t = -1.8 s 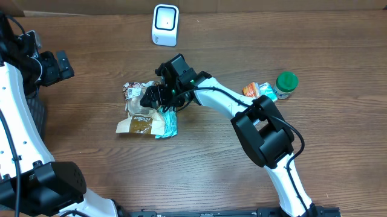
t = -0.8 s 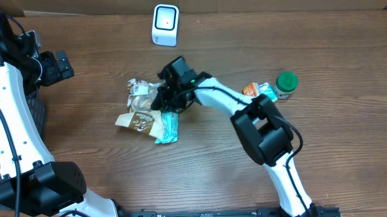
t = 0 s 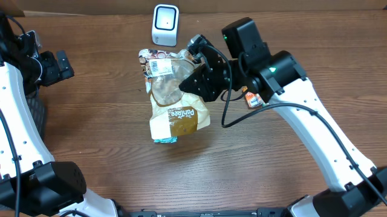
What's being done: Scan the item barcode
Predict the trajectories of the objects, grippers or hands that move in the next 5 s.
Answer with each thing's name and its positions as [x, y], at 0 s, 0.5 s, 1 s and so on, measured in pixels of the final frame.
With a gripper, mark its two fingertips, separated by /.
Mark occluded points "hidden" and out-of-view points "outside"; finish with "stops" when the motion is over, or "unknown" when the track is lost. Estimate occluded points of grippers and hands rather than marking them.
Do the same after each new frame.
beige and brown snack pouch: [174, 95] [186, 93] [201, 42] [213, 12] [208, 11] [200, 14] [194, 20] [225, 71] [255, 118] [256, 125] [256, 128]
robot's right gripper: [183, 88]/[183, 88] [196, 86]/[196, 86] [212, 38]/[212, 38] outside [184, 22]/[184, 22] [186, 21]/[186, 21] [192, 13]/[192, 13] [221, 88]/[221, 88] [258, 109]/[259, 108] [249, 97]/[275, 93] [197, 93]/[215, 94]

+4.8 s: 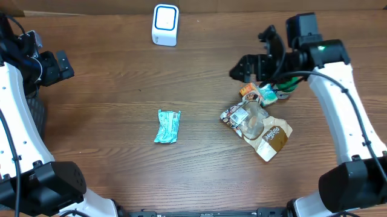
teal wrapped packet: [167, 127] [167, 127] [167, 128] [170, 124] [173, 117] [182, 108] [191, 96] [204, 99] hidden [180, 8] [177, 5]
robot's right gripper: [232, 75]/[255, 75] [177, 122]/[193, 125] [168, 138]/[180, 140] [185, 111]/[197, 114] [182, 117]/[193, 122] [192, 110]/[192, 110] [202, 93]/[202, 93] [218, 95]/[218, 95] [195, 7]/[195, 7] [184, 8]/[184, 8] [178, 4]/[178, 4]

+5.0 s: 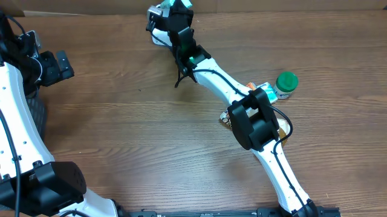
beige and brown snack pouch: [256, 128] [256, 128] [256, 128] [256, 128] [256, 128] [243, 137] [239, 140] stops
teal wrapped packet: [177, 5] [169, 5] [170, 4] hidden [245, 98] [256, 106] [258, 109] stops
robot's right gripper: [178, 4]/[178, 4] [171, 3]/[171, 3] [171, 2]/[171, 2] [204, 26]/[204, 26] [255, 94]/[255, 94] [253, 94]/[281, 99] [263, 86]/[301, 90] [289, 80]/[330, 86] [288, 93]/[323, 91] [267, 123]/[295, 119] [266, 125]/[293, 120]

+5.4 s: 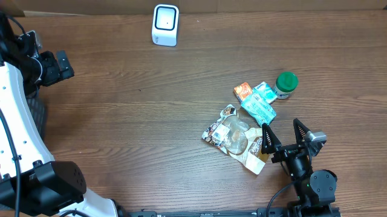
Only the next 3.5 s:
robot's left gripper: [40, 85]/[73, 71] [47, 82]/[81, 70] [83, 88]/[121, 88] [96, 94]/[132, 98] [96, 119]/[132, 121] [101, 126]/[135, 129] stops

